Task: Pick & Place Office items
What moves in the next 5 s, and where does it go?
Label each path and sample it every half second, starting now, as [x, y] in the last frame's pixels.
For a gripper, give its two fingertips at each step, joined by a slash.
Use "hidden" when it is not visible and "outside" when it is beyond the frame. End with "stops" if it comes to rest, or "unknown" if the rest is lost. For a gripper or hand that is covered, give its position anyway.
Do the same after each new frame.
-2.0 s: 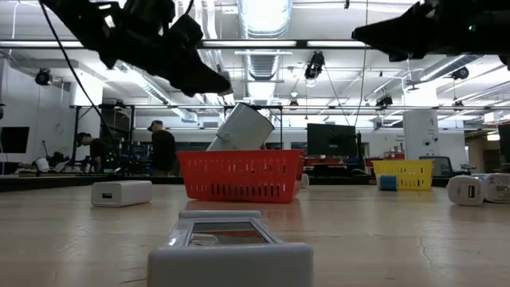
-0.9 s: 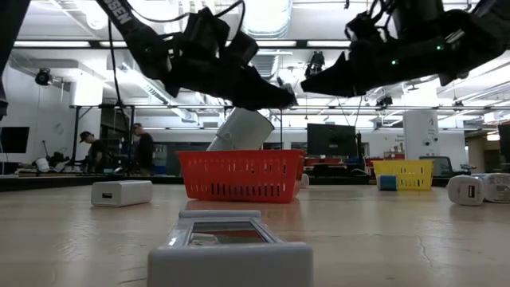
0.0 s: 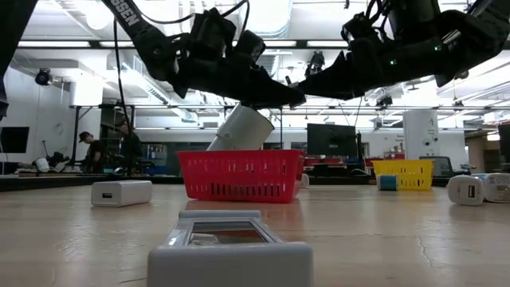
robot's left gripper: [301, 99]/[301, 97] [303, 97]/[302, 96] [304, 95]/[303, 93] [304, 93]/[304, 91] [305, 92]/[304, 90] [304, 92]/[304, 90] [309, 96]/[308, 95] [309, 97]/[308, 95] [308, 97]/[308, 96] [306, 102]/[305, 101] [299, 124]/[296, 120]

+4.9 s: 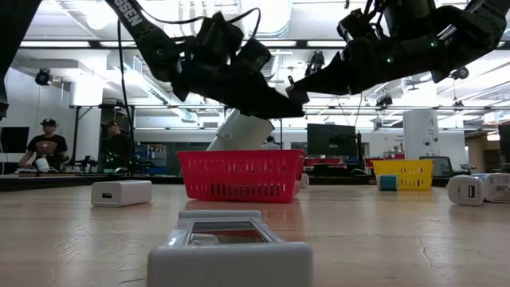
grey-blue plug adapter: [297, 94] [303, 100] [310, 105] [323, 113] [347, 125] [362, 135] [372, 141] [383, 148] [394, 155] [401, 166] [400, 169]
robot's left gripper: [304, 114]/[300, 110] [282, 148]/[281, 152] [283, 134]/[283, 137] [282, 133]/[282, 137] [280, 122]/[281, 124] [255, 87]/[256, 84] [239, 84]/[239, 78] stops
robot's right gripper: [296, 86]/[296, 87] [296, 88]/[297, 89] [301, 97]/[304, 97] [319, 108]/[324, 107] [343, 121]/[350, 119] [361, 128]/[369, 125] [375, 137]/[383, 134] [383, 142]/[390, 140] [388, 156]/[396, 154] [393, 165]/[400, 163] [392, 168]/[398, 166]

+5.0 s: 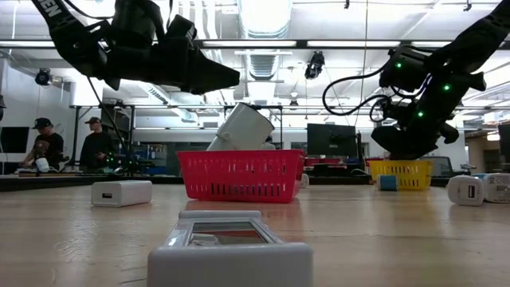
robot's right gripper: [392, 168]/[398, 166] [392, 168]/[399, 166] [391, 167]/[402, 164] [382, 154]/[394, 151] [373, 146]/[381, 148] [387, 134]/[390, 140] [394, 161]/[396, 163] [384, 171]/[386, 169] [387, 173]/[389, 172] [386, 178]/[388, 177] [387, 186]/[388, 184]

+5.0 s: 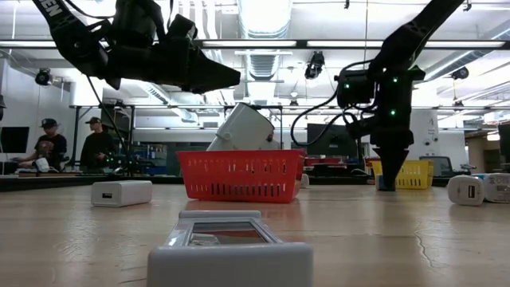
blue and white plug adapter: [386, 183] [385, 181] [354, 165] [299, 120] [292, 102] [301, 93] [305, 97] [312, 104] [331, 119] [350, 133] [363, 142]
robot's right gripper: [387, 186]/[388, 184] [386, 184]/[385, 183] [354, 167]/[354, 167] [298, 122]/[299, 123] [290, 105]/[291, 106] [299, 95]/[300, 98] [302, 97]/[303, 100] [308, 107]/[311, 109] [328, 122]/[334, 123] [356, 136]/[364, 135] [373, 145]/[382, 143]

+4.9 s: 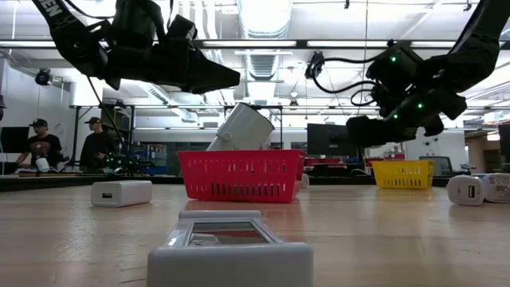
blue and white plug adapter: [361, 141] [372, 147] [383, 149] [395, 150] [400, 153] [405, 160] [410, 168] [412, 174] stops
robot's right gripper: [370, 143]/[379, 142] [380, 150]/[389, 149] [386, 148]/[395, 147] [391, 152]/[400, 150] [394, 155]/[402, 153] [400, 162]/[406, 161] [403, 167]/[409, 166] [406, 171]/[412, 169] stops

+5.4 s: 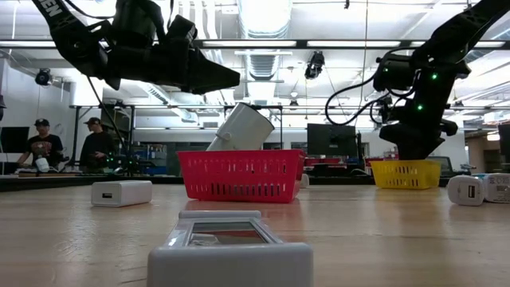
robot's left gripper: [240, 83]/[240, 78] [240, 83]/[240, 78] [240, 83]/[240, 78] [239, 85]/[239, 80] [239, 85]/[239, 80] [239, 85]/[239, 80] [240, 85]/[237, 80] [241, 85]/[237, 78] [245, 79]/[233, 69] [232, 88]/[201, 75] [195, 125]/[165, 107]
robot's right gripper: [402, 170]/[413, 167] [390, 159]/[401, 156] [380, 151]/[391, 147] [355, 124]/[366, 122] [354, 102]/[361, 102] [350, 96]/[355, 97] [349, 82]/[348, 85] [350, 76]/[348, 80] stops

